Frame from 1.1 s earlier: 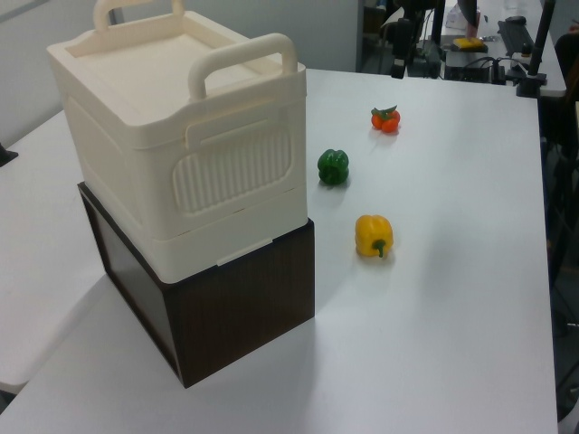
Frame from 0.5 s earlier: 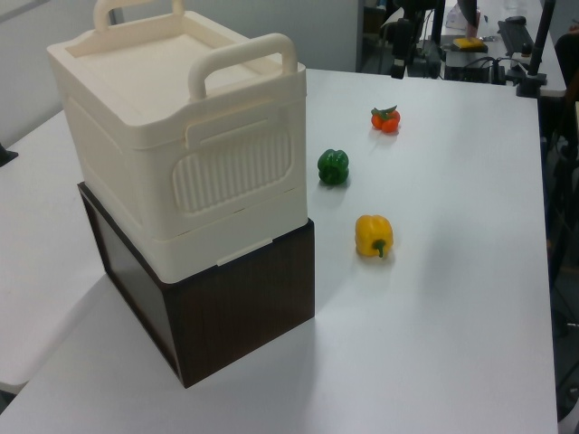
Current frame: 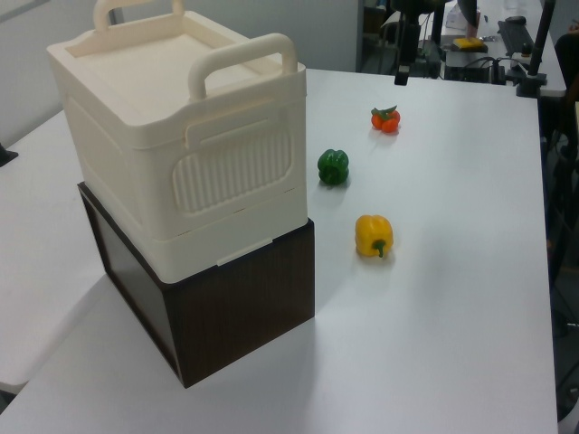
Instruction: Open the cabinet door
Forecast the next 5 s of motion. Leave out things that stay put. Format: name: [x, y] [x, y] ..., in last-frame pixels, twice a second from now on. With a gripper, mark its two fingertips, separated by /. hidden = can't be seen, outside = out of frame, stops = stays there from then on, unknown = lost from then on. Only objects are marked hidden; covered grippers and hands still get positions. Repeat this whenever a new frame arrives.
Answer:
cream cabinet door: hidden hidden hidden hidden hidden hidden hidden hidden hidden [264, 111] [274, 104]
gripper: [400, 71]/[402, 86] [387, 80]/[402, 94] [362, 95]/[374, 106] [331, 105]/[341, 115] [304, 116]/[314, 127] [293, 121]/[303, 132] [293, 126]/[298, 132] [293, 126]/[297, 130] [301, 124]/[304, 128] [318, 117]/[321, 121] [337, 106]/[340, 109]

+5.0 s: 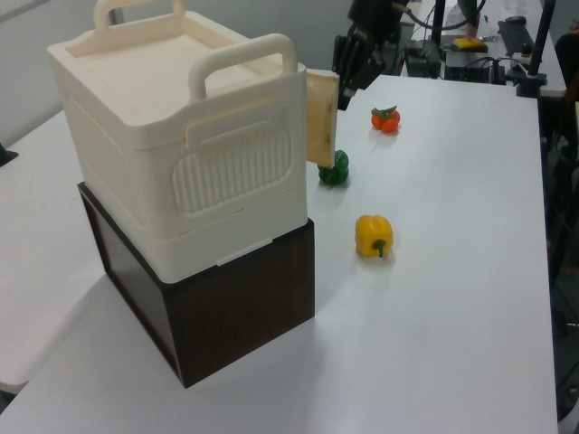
cream cabinet door: [273, 105] [279, 92] [278, 84] [278, 84] [279, 84] [278, 83] [278, 83] [276, 81] [271, 76] [266, 73] [265, 72]
gripper: [335, 107]/[338, 110] [348, 93]/[348, 94] [345, 86]/[345, 88] [327, 69]/[327, 71] [334, 59]/[334, 62] [365, 74]/[366, 76] [360, 88]/[360, 89] [346, 79]/[346, 80] [338, 61]/[339, 62] [343, 59]/[343, 63] [388, 60]/[393, 71]

